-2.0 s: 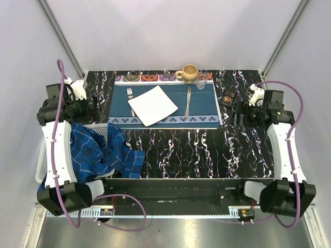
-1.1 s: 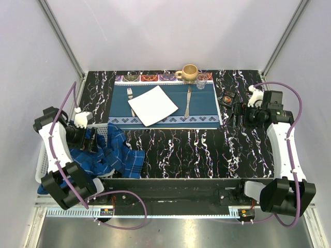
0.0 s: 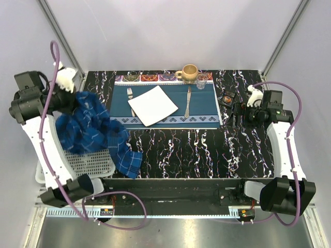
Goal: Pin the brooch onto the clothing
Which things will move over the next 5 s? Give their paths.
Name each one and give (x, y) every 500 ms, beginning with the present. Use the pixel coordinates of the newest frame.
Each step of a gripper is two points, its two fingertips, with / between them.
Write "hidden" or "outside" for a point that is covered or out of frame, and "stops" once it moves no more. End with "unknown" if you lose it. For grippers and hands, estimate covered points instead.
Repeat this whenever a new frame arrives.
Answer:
blue plaid shirt: (97, 130) (134, 125) (166, 153) (160, 159) (158, 112) (167, 153) (163, 158) (162, 159) (162, 160) (163, 158) (168, 133)
left gripper: (78, 105)/(78, 101) (127, 103)/(127, 99) (158, 124)/(161, 120) (139, 137)/(142, 133) (152, 75)/(154, 71) (137, 154)/(143, 149) (128, 150)/(143, 142) (127, 144)/(139, 140) (131, 145)/(141, 142) (140, 144)/(143, 142) (140, 106)/(143, 103)
right gripper: (232, 127)/(233, 107) (229, 125)/(232, 106) (228, 128)/(232, 109) (226, 130)/(230, 112) (224, 119)/(230, 100) (221, 123)/(227, 105) (210, 130)/(217, 117) (192, 136)/(201, 130) (190, 138)/(199, 134) (196, 130)/(199, 129) (206, 103)/(209, 101)

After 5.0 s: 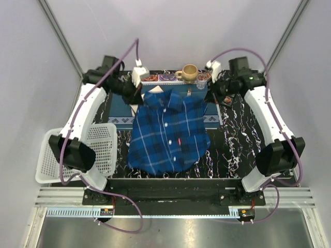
blue plaid shirt: (168, 132) (172, 139) (176, 146) (177, 148) (177, 148) (175, 148) (172, 148) (171, 147) (169, 146) (176, 96) (185, 90)
left gripper: (140, 104)/(143, 102) (142, 123)/(144, 120) (144, 141)/(146, 138) (143, 146)/(144, 142) (140, 143)/(141, 140) (132, 140)/(133, 137) (127, 138)/(128, 134) (124, 131)/(125, 128) (120, 122)/(122, 119) (111, 77)/(112, 73) (103, 63)/(104, 59)
right gripper: (206, 101)/(209, 99) (209, 123)/(211, 120) (211, 145)/(212, 141) (213, 151)/(214, 147) (214, 152)/(214, 148) (213, 149)/(213, 145) (213, 146)/(213, 142) (212, 138)/(212, 134) (210, 127)/(210, 124) (238, 67)/(239, 62) (269, 48)/(271, 43)

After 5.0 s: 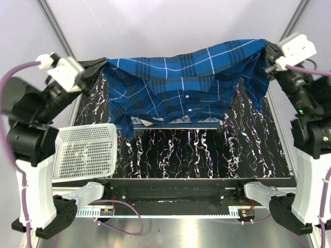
blue plaid shirt: (184, 87) (195, 120) (178, 140) (177, 141) (176, 141) (176, 140) (178, 137) stops
left gripper: (105, 63)/(106, 59) (83, 68)/(84, 62) (134, 65)/(136, 62) (139, 84)/(147, 76) (153, 100)/(165, 90) (172, 104)/(182, 101) (169, 85)/(173, 81) (151, 105)/(159, 100) (128, 143)/(144, 137) (130, 146)/(144, 142) (132, 124)/(137, 122)
right gripper: (266, 48)/(267, 42) (302, 55)/(306, 50) (227, 73)/(228, 70) (224, 92)/(221, 83) (225, 108)/(219, 93) (234, 126)/(230, 110) (233, 128)/(229, 112) (225, 129)/(220, 113) (214, 130)/(208, 114) stops

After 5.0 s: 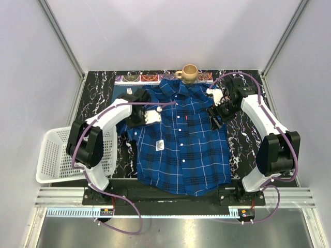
left gripper: (132, 126)/(137, 124) (137, 106)/(140, 103) (160, 128)/(172, 119) (142, 130)/(156, 119) (113, 113)/(124, 103) (109, 111)/(120, 101) (121, 108)/(133, 98) (130, 120)/(140, 111) (135, 137)/(143, 131) (124, 132)/(134, 124) (117, 128)/(127, 120)
right gripper: (214, 130)/(208, 114) (216, 129)/(211, 113) (219, 128)/(216, 111) (205, 132)/(200, 116) (191, 140)/(185, 130) (186, 149)/(184, 145) (184, 105)/(182, 102) (182, 115)/(179, 107) (180, 150)/(175, 136) (164, 145)/(156, 131) (152, 142)/(141, 130)

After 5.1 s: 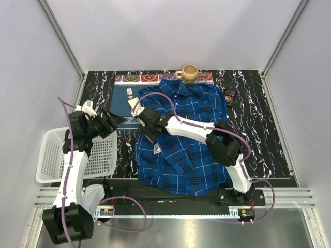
blue plaid shirt: (183, 138) (183, 138) (183, 138) (183, 138) (183, 138) (183, 138) (176, 135) (172, 134) stops
left gripper: (117, 128)/(127, 120) (116, 128)/(127, 120) (122, 129)/(132, 121) (136, 131)/(145, 125) (150, 132)/(158, 129) (142, 122)/(145, 119) (90, 105)/(90, 100) (59, 96)/(60, 90) (66, 96)/(65, 81) (83, 97)/(76, 75) (94, 96)/(79, 76)
right gripper: (152, 143)/(141, 130) (152, 136)/(148, 132) (162, 98)/(159, 95) (166, 98)/(163, 95) (170, 98)/(166, 95) (169, 98)/(164, 95) (170, 101)/(162, 99) (167, 122)/(164, 109) (162, 146)/(158, 130) (158, 169)/(146, 159) (155, 187)/(141, 182)

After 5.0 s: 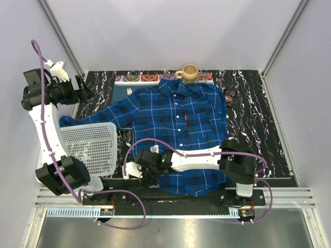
blue plaid shirt: (172, 136) (171, 136) (169, 140) (167, 142) stops
left gripper: (95, 96)/(79, 76) (95, 94)/(78, 74) (95, 92)/(77, 72) (107, 103)/(98, 88) (131, 126)/(139, 120) (160, 146)/(173, 142) (198, 170)/(210, 163) (212, 189)/(221, 184) (214, 190)/(219, 186) (197, 157)/(201, 153) (180, 164)/(190, 159)
right gripper: (155, 187)/(141, 183) (146, 180)/(139, 177) (138, 181)/(134, 178) (161, 167)/(156, 160) (209, 136)/(206, 121) (233, 132)/(229, 116) (236, 143)/(230, 127) (237, 148)/(230, 133) (237, 148)/(230, 132) (232, 150)/(226, 134) (223, 157)/(217, 139)

